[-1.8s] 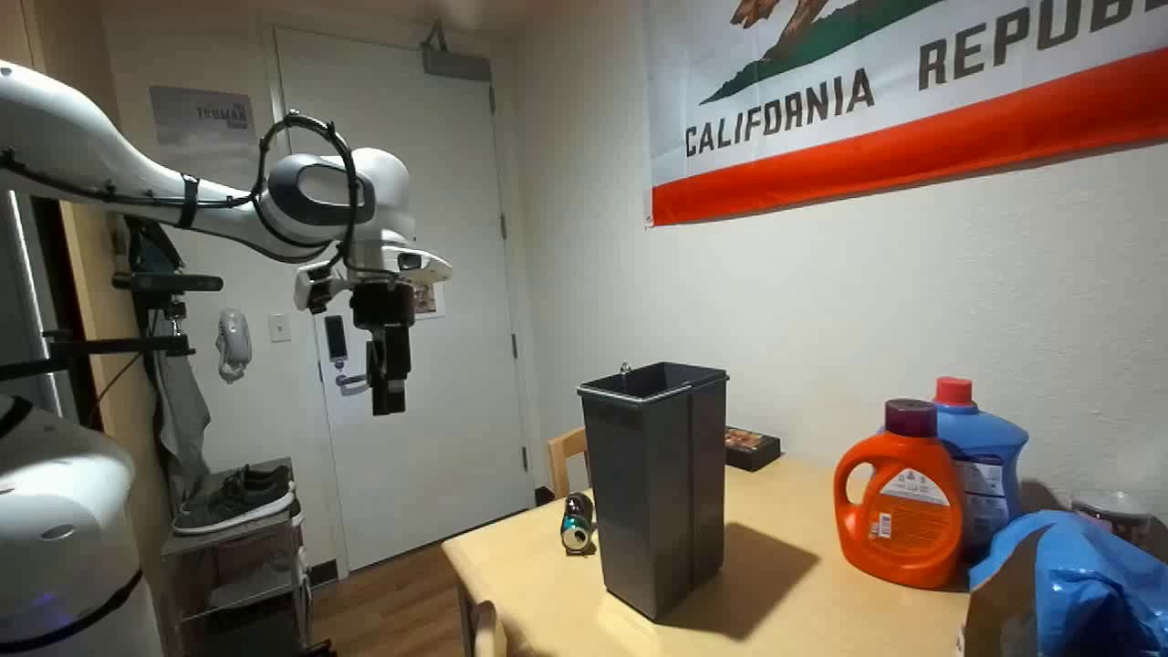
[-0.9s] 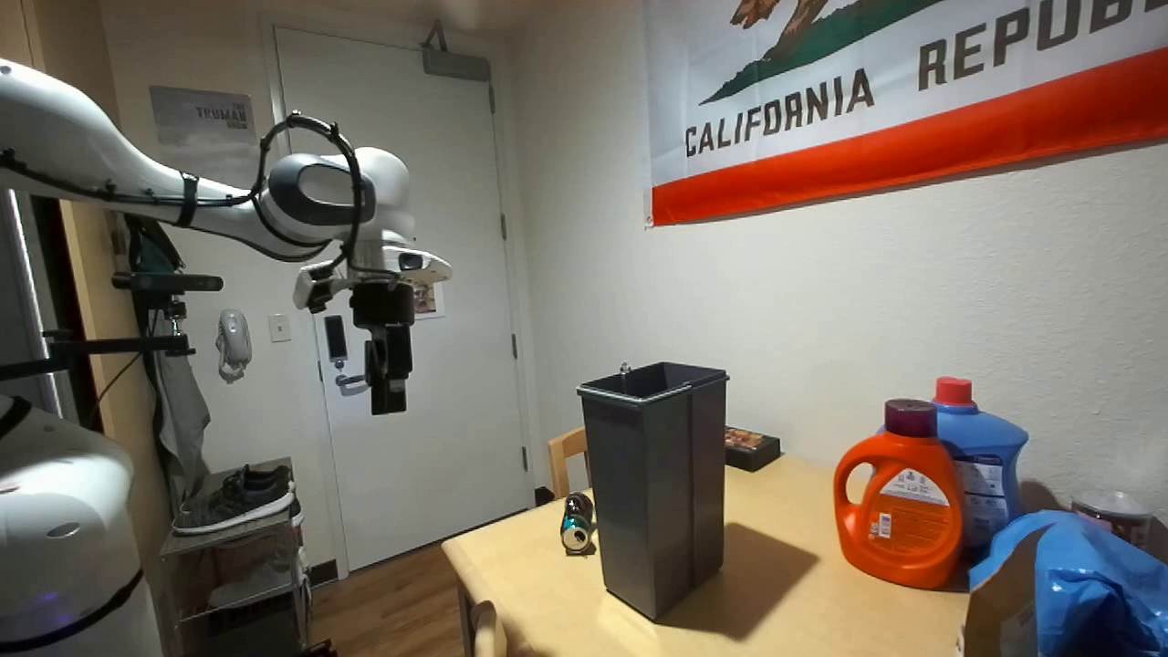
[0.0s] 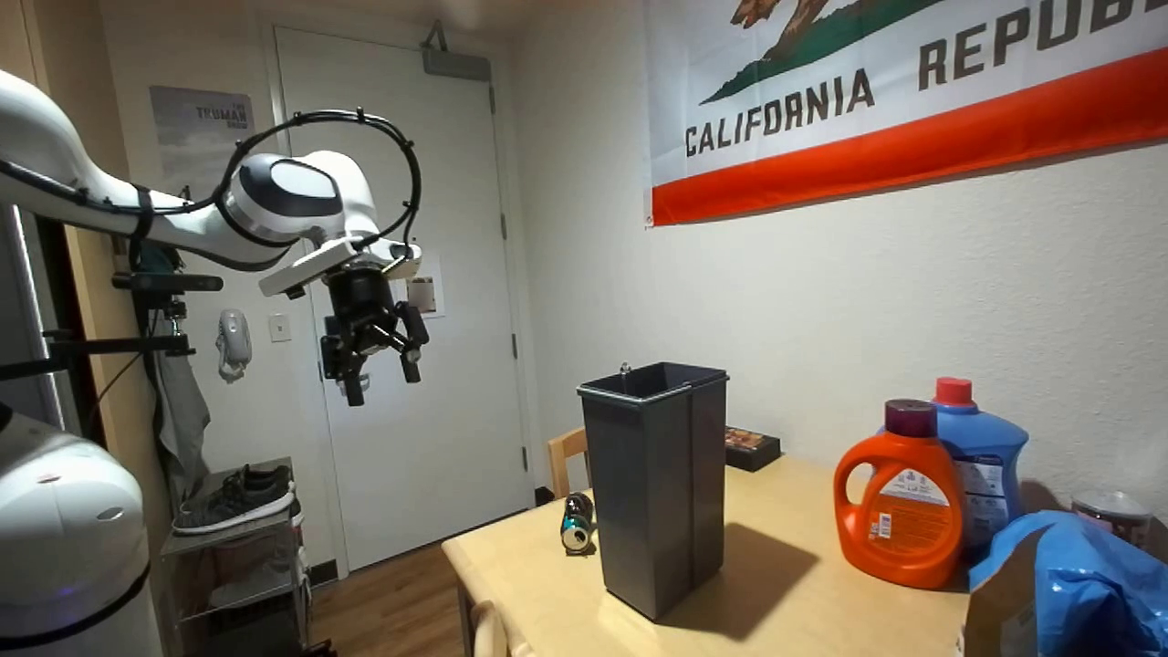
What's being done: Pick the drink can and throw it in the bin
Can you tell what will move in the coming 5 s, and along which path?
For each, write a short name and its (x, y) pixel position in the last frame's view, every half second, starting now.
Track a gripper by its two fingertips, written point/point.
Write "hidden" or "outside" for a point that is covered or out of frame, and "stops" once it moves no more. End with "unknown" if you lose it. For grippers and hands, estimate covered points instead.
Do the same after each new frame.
gripper: (414, 382)/(361, 403) (413, 383)/(358, 404) (428, 394)/(366, 407) (469, 430)/(409, 433) (495, 431)/(437, 439) (502, 426)/(444, 435) (498, 431)/(444, 439) (529, 436)/(481, 445) (559, 445)/(514, 457) (575, 457)/(530, 467) (575, 455)/(532, 466)

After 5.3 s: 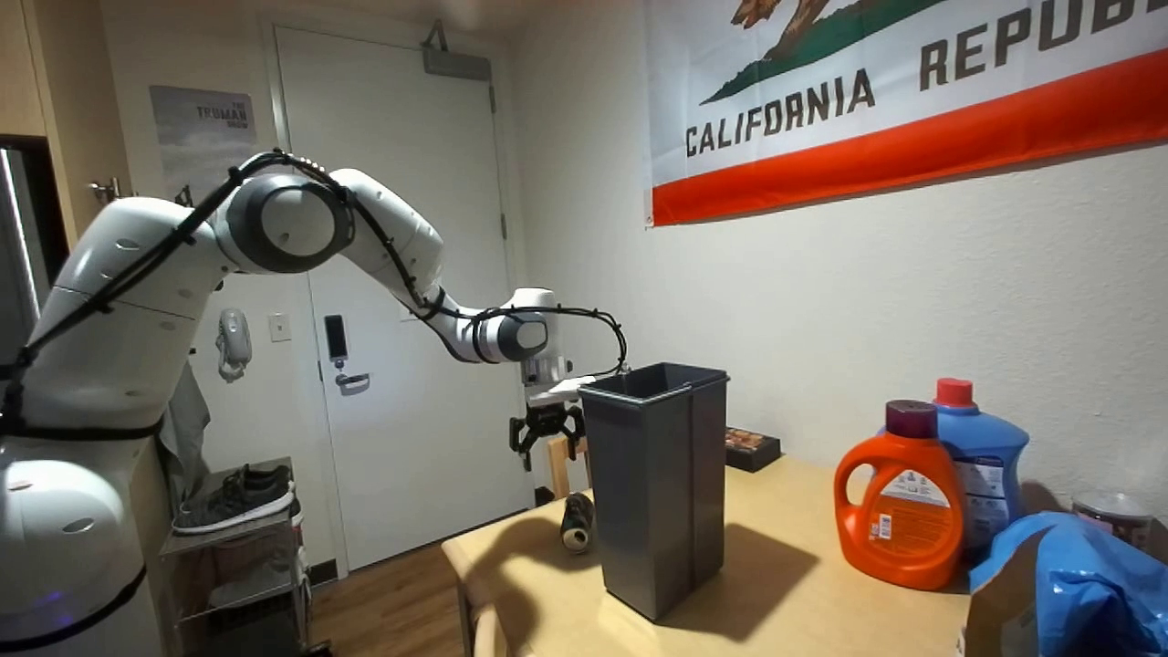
teal drink can: (577, 522) (577, 522) (577, 522) (577, 522) (577, 522) (577, 522) (582, 522) (594, 513) (594, 464) (582, 398) (572, 362)
gripper: (571, 458)/(531, 468) (579, 474)/(540, 483) (597, 487)/(559, 495) (609, 486)/(570, 499) (600, 481)/(563, 496) (596, 489)/(558, 502) (591, 511)/(559, 521) (592, 504)/(581, 508) (596, 450)/(587, 454) (584, 387)/(575, 393) (571, 349)/(563, 357)

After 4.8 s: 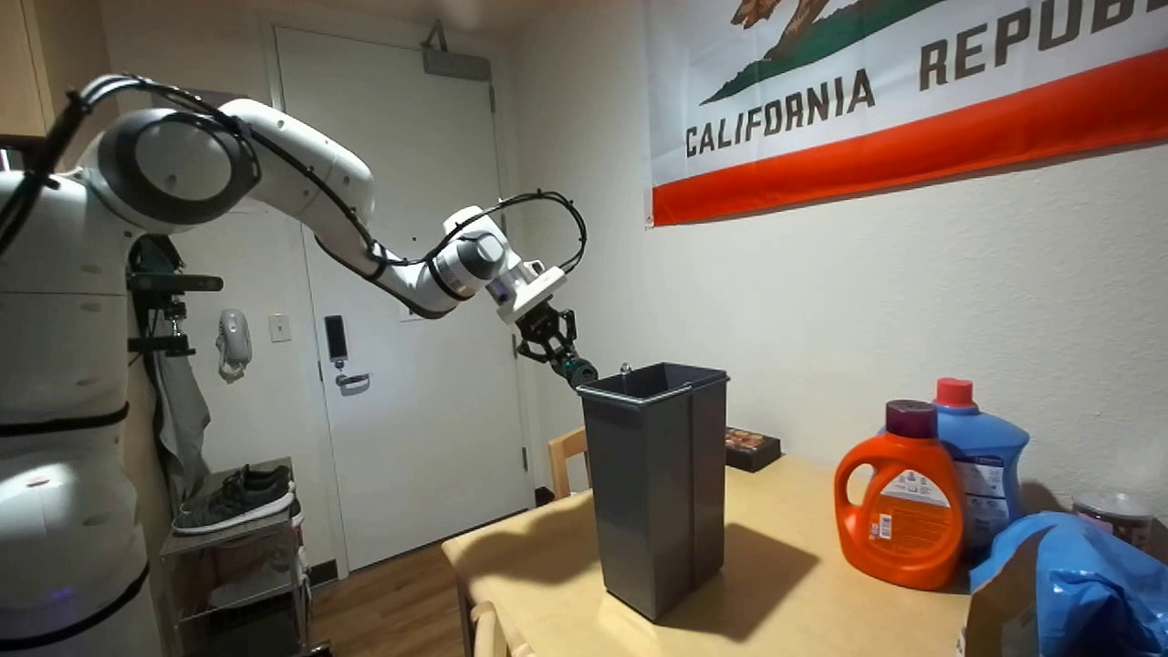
teal drink can: (575, 370) (569, 349) (575, 341) (592, 333) (597, 345) (610, 347) (620, 352) (630, 369) (642, 381) (638, 384) (634, 388)
gripper: (576, 362)/(567, 369) (568, 338)/(560, 346) (576, 331)/(567, 340) (593, 323)/(583, 332) (600, 331)/(589, 339) (615, 340)/(603, 346) (626, 345)/(614, 350) (634, 370)/(621, 373) (651, 374)/(638, 377) (647, 379)/(634, 380) (642, 384)/(629, 385)

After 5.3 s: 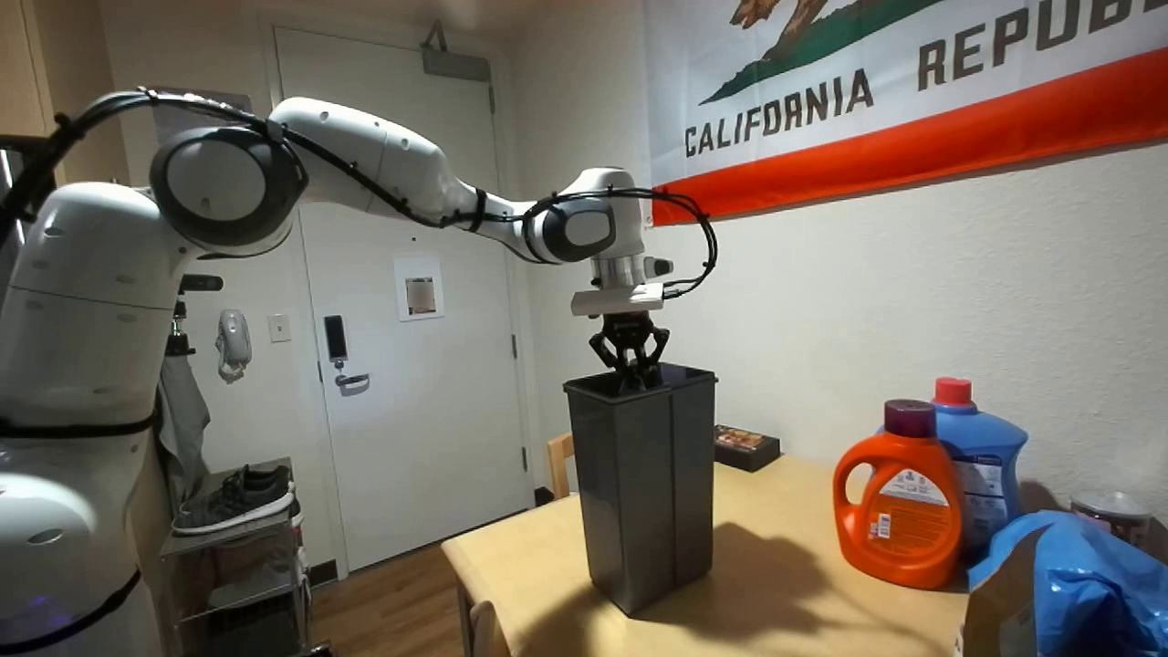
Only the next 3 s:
gripper: (644, 387)/(631, 388) (659, 392)/(620, 393) (670, 363)/(619, 367) (654, 322)/(602, 335) (595, 332)/(547, 352) (533, 356)/(487, 378) (525, 395)/(480, 412)

